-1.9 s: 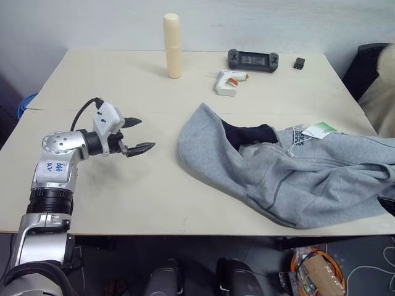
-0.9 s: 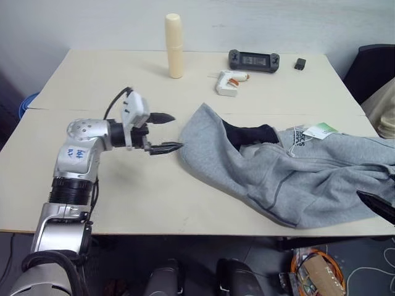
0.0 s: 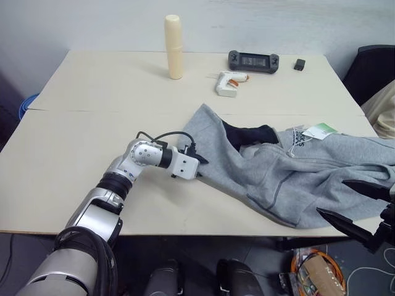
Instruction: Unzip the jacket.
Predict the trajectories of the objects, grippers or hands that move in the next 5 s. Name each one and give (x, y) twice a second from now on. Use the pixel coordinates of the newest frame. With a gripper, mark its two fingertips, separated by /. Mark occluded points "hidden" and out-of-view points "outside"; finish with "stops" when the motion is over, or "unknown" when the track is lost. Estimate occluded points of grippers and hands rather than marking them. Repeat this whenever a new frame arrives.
grey hooded jacket: (296, 170) (258, 165) (220, 160) (211, 159) (207, 159) (209, 159) (214, 162) (212, 169) (210, 171) (207, 168) (207, 172)
green and white hang tag: (320, 131) (274, 126) (228, 121) (221, 120) (218, 120) (220, 121) (225, 121) (224, 121) (223, 120) (222, 120) (220, 125)
white paper hang tag: (298, 128) (251, 124) (204, 120) (198, 118) (195, 118) (197, 119) (202, 119) (201, 119) (200, 119) (199, 119) (197, 120)
left gripper: (209, 163)/(202, 176) (154, 154)/(150, 163) (99, 146)/(98, 150) (104, 153)/(107, 166) (104, 163)/(109, 186) (162, 173)/(154, 208) (167, 175)/(158, 209) (165, 167)/(158, 199) (158, 162)/(153, 190) (157, 167)/(151, 188) (153, 180)/(150, 189)
right gripper: (341, 181)/(316, 208) (335, 183)/(313, 210) (328, 184)/(310, 211) (308, 173)/(292, 199) (296, 194)/(288, 223) (285, 204)/(282, 216) (279, 231)/(276, 236) (291, 239)/(280, 259) (304, 201)/(297, 228) (299, 172)/(299, 194) (294, 202)/(293, 214)

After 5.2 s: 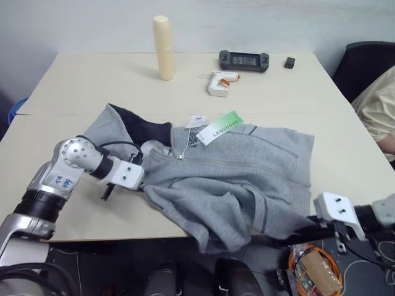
grey hooded jacket: (207, 176) (209, 190) (206, 193) (206, 196) stops
green and white hang tag: (220, 128) (226, 160) (224, 159) (224, 158) (221, 154) (220, 149) (231, 152) (239, 152) (243, 154) (260, 153) (336, 157)
white paper hang tag: (196, 121) (199, 143) (197, 142) (197, 141) (195, 140) (197, 140) (198, 143) (200, 146) (205, 149) (224, 150) (298, 162)
left gripper: (150, 186)/(148, 190) (144, 213)/(142, 219) (150, 194)/(142, 222) (165, 160)/(158, 188) (175, 161)/(170, 189) (177, 157)/(174, 182) (180, 168)/(177, 182) (182, 176)/(178, 185) (183, 177)/(180, 186) (182, 177)/(178, 186) (180, 177)/(177, 186)
right gripper: (295, 223)/(293, 231) (302, 226)/(305, 240) (282, 190)/(286, 228) (226, 146)/(223, 177) (210, 146)/(211, 168) (206, 153)/(210, 161) (217, 156)/(220, 161) (225, 155)/(226, 160) (231, 153)/(231, 157) (264, 150)/(261, 154) outside

